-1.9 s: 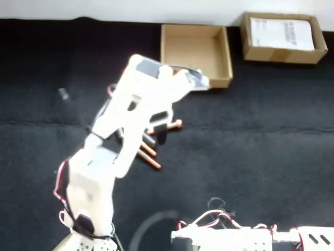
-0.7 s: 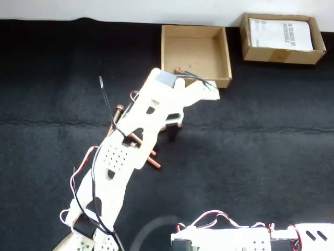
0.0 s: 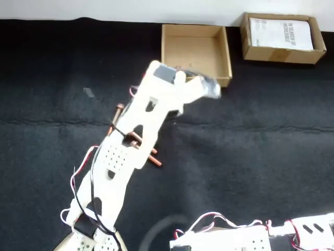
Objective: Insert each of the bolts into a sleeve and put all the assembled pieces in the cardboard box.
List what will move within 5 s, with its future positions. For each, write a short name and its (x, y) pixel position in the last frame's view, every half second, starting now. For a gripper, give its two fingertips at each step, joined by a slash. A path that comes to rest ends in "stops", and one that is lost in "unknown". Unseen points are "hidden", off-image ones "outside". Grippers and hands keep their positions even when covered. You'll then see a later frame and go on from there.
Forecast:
copper bolt: hidden hidden hidden hidden hidden (152, 132) (162, 115) (175, 97) (192, 87) (196, 85) (195, 89)
black sleeve: hidden hidden (298, 123) (251, 130) (205, 137) (181, 137) (187, 130) (189, 129) stops
left gripper: (168, 110)/(170, 118) (172, 89)/(177, 95) (156, 97)/(162, 102) (151, 111)/(158, 117) (146, 125)/(155, 131) (148, 127)/(158, 134) (158, 111)/(169, 117) (169, 96)/(182, 99) (185, 87)/(199, 92) (190, 84)/(204, 89) (188, 87)/(201, 94)
right gripper: outside outside (292, 115)/(308, 120) (245, 123)/(260, 125) (197, 132)/(211, 131) (172, 133)/(186, 131) (179, 126)/(193, 124) (181, 124)/(195, 122) stops

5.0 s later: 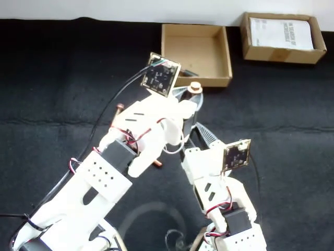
copper bolt: (195, 89) (195, 104) (197, 112) (200, 119) (217, 109) (220, 79) (225, 50) (230, 20) hidden hidden hidden
black sleeve: (190, 129) hidden (197, 125) (200, 127) (217, 117) (221, 89) (224, 57) (227, 26) hidden hidden hidden
left gripper: (188, 87)/(201, 94) (189, 101)/(201, 109) (191, 111)/(202, 118) (172, 124)/(206, 137) (105, 111)/(114, 113) (86, 132)/(93, 133) (80, 134)/(87, 135) (73, 137)/(81, 137) stops
right gripper: (183, 124)/(197, 123) (186, 124)/(200, 124) (190, 122)/(205, 121) (192, 120)/(207, 120) (207, 109)/(224, 109) (209, 81)/(226, 81) (214, 52)/(230, 53) (220, 24)/(234, 26) (210, 38)/(222, 39) (202, 51)/(216, 49) (195, 56)/(211, 51)

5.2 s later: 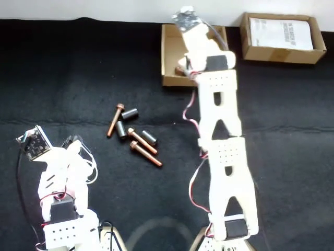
copper bolt: hidden (205, 48) (200, 51) (189, 53) stops
black sleeve: hidden hidden (202, 56) (192, 59) (191, 59) (191, 59) (191, 59) (191, 59) hidden hidden hidden
left gripper: (72, 137)/(79, 138) (72, 137)/(79, 138) (72, 137)/(79, 138) (72, 137)/(79, 138) (72, 137)/(79, 138) (72, 137)/(79, 138) (72, 137)/(79, 138) (72, 137)/(79, 138) (77, 137)/(84, 137) (82, 136)/(89, 137) (87, 136)/(94, 137)
right gripper: (193, 59)/(208, 52) (170, 76)/(185, 67) (144, 116)/(157, 104) (143, 135)/(155, 122) (142, 142)/(155, 130) (143, 143)/(154, 132) (143, 142)/(153, 133) (144, 142)/(151, 134) (160, 130)/(169, 123) (176, 118)/(186, 112) (193, 106)/(204, 101)

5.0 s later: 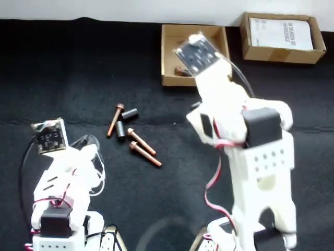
black sleeve: hidden hidden hidden hidden hidden hidden hidden hidden hidden (236, 131) (220, 118)
copper bolt: (141, 141) (141, 141) (141, 141) (141, 141) (141, 141) (141, 141) (142, 141) (146, 139) (163, 128) (177, 127) (185, 112)
copper bolt: (146, 154) (146, 154) (146, 154) (146, 154) (146, 154) (146, 154) (144, 156) (143, 158) stops
left gripper: (87, 136)/(94, 137) (102, 133)/(110, 135) (117, 129)/(125, 132) (128, 128)/(138, 131) (127, 133)/(138, 133) (128, 134)/(147, 132) (131, 135)/(146, 134) (140, 132)/(148, 131) (159, 114)/(168, 115) (175, 110)/(184, 113) (182, 99)/(191, 104)
right gripper: (193, 106)/(204, 101) (203, 123)/(215, 119) (213, 140)/(226, 136) (222, 153)/(234, 150) (222, 151)/(234, 149) (222, 151)/(234, 149) (221, 152)/(234, 149) (223, 152)/(235, 149) (232, 143)/(245, 141) (229, 130)/(242, 130) (213, 117)/(225, 118)

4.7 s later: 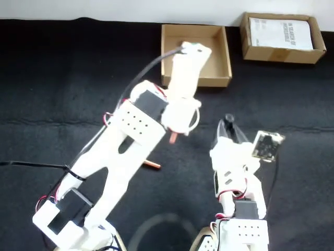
black sleeve: (229, 122) (214, 115) (205, 111) hidden (193, 114) hidden hidden hidden (192, 118) (203, 114) (216, 100)
copper bolt: (177, 125) (191, 102) (197, 87) (192, 81) (192, 77) (200, 81) (199, 90) (196, 101) (193, 110) (202, 113) (212, 99)
left gripper: (175, 109)/(184, 111) (186, 92)/(196, 99) (191, 81)/(203, 91) (187, 77)/(200, 85) (186, 77)/(199, 82) (193, 82)/(206, 87) (192, 91)/(204, 97) (190, 102)/(200, 108) (180, 111)/(209, 131) (153, 100)/(167, 106) (114, 112)/(122, 115)
right gripper: (222, 120)/(234, 123) (207, 114)/(219, 115) (193, 112)/(205, 112) (186, 114)/(198, 114) (187, 115)/(199, 115) (189, 116)/(201, 116) (188, 116)/(200, 116) (186, 116)/(199, 117) (186, 116)/(199, 116) (197, 112)/(211, 113) (209, 96)/(224, 98)

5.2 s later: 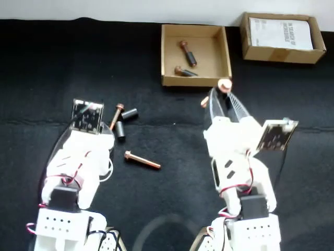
black sleeve: (220, 93) (213, 55) (209, 41) hidden hidden hidden (205, 68) stops
copper bolt: (217, 92) (210, 58) (207, 43) hidden (204, 66) hidden (204, 66) stops
left gripper: (98, 120)/(105, 123) (88, 125)/(94, 124) (83, 146)/(91, 147) (83, 146)/(90, 148) (81, 146)/(88, 148) (78, 146)/(91, 147) (75, 146)/(94, 146) (74, 146)/(92, 146) (73, 146)/(90, 145) (72, 146)/(90, 145) (69, 146)/(87, 146)
right gripper: (213, 89)/(229, 92) (206, 54)/(220, 55) (202, 43)/(216, 44) (199, 63)/(211, 63) (198, 67)/(212, 66) (197, 66)/(212, 64) (173, 80)/(188, 73) (135, 104)/(147, 91) (120, 118)/(126, 102) (127, 123)/(129, 106) (129, 122)/(130, 106)

